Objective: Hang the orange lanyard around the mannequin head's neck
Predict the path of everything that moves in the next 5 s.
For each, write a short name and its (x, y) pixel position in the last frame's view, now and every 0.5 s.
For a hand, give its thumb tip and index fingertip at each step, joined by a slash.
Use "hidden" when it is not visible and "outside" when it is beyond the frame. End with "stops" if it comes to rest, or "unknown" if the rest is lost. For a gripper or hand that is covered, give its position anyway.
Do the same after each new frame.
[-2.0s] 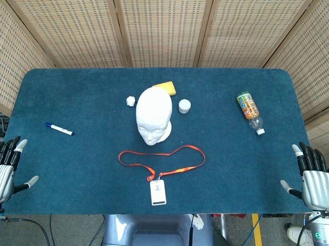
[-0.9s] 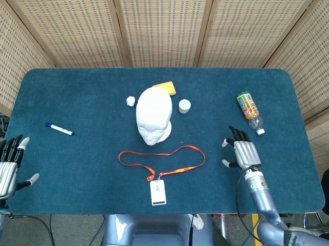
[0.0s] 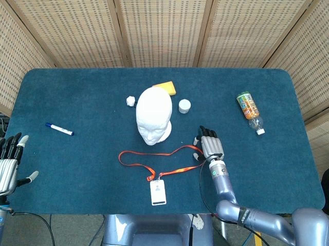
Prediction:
left robot hand: (38, 172)/(28, 136) (38, 172)/(28, 135) (42, 171)/(33, 135) (68, 169)/(65, 136) (113, 162)/(118, 144) (129, 158)/(132, 147) (131, 154)/(133, 149) (133, 154)/(134, 151) (128, 152)/(129, 150) (117, 151)/(118, 148) (115, 147)/(116, 144)
right robot hand: (194, 154)/(194, 145) (194, 152)/(194, 148) (194, 152)/(195, 149) (195, 152)/(195, 149) (194, 152)/(195, 149) (192, 152)/(193, 149) (191, 153)/(192, 150) (192, 153)/(193, 150) (190, 154)/(191, 151) (186, 156)/(186, 154) (182, 150)/(183, 148)

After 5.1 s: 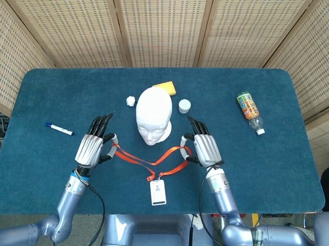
orange lanyard with white badge: (154, 171) (153, 163) (155, 146) (157, 135) (158, 127) (158, 122) (156, 117) (157, 117) (161, 121) (168, 130) (168, 130)
left robot hand: (115, 147)/(116, 143) (121, 135)/(122, 132) (120, 124)/(121, 121) (120, 114)/(121, 111) (121, 108)/(122, 105) (120, 101)/(121, 98) (118, 96)/(119, 93) (120, 96)/(115, 82) (123, 101)/(107, 64) (114, 107)/(101, 69) (91, 122)/(81, 84)
right robot hand: (181, 149)/(182, 146) (182, 134)/(182, 131) (185, 121)/(186, 118) (188, 107)/(189, 104) (188, 96)/(189, 93) (185, 88)/(187, 85) (183, 82)/(185, 79) (181, 81)/(185, 70) (180, 83)/(189, 57) (186, 87)/(195, 60) (206, 100)/(212, 76)

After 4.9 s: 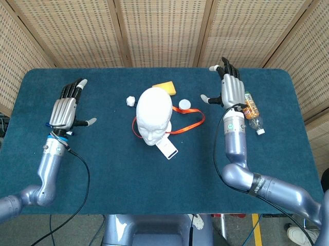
orange lanyard with white badge: (168, 130) (168, 130) (168, 130) (168, 130) (168, 130) (168, 130) (168, 132) (169, 136) (170, 145) (170, 148) (170, 148)
left robot hand: (96, 119)/(86, 80) (72, 135)/(59, 98) (48, 155)/(30, 118) (41, 165)/(22, 128) (42, 167)/(25, 129) (43, 167)/(27, 129) (44, 167)/(28, 129) (44, 167)/(28, 129) stops
right robot hand: (202, 95)/(210, 69) (224, 121)/(220, 104) (221, 148)/(212, 136) (200, 161)/(190, 150) (180, 162)/(169, 150) (174, 160)/(164, 148) (172, 160)/(164, 148) (172, 165)/(166, 156) (173, 174)/(167, 167) (175, 181)/(170, 173) (176, 181)/(171, 174)

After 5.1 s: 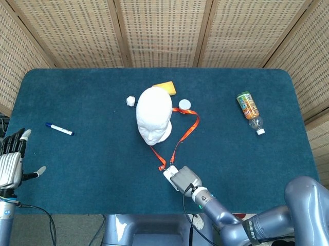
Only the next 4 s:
orange lanyard with white badge: (170, 148) (170, 148) (170, 148) (169, 148) (169, 151) (169, 157) (169, 162) stops
left robot hand: (46, 167)/(30, 130) (47, 168)/(32, 131) (47, 168)/(33, 131) (48, 168)/(34, 131) (48, 168)/(34, 131) (48, 168)/(34, 131) (48, 168)/(34, 132) (48, 170)/(34, 134) (47, 174)/(32, 137)
right robot hand: (176, 181)/(171, 174) (183, 180)/(178, 175) (183, 181)/(176, 175) (181, 184)/(173, 177) (181, 190)/(174, 183) (181, 194)/(174, 188) (186, 191)/(179, 184) (212, 174)/(202, 156) (246, 167)/(240, 133)

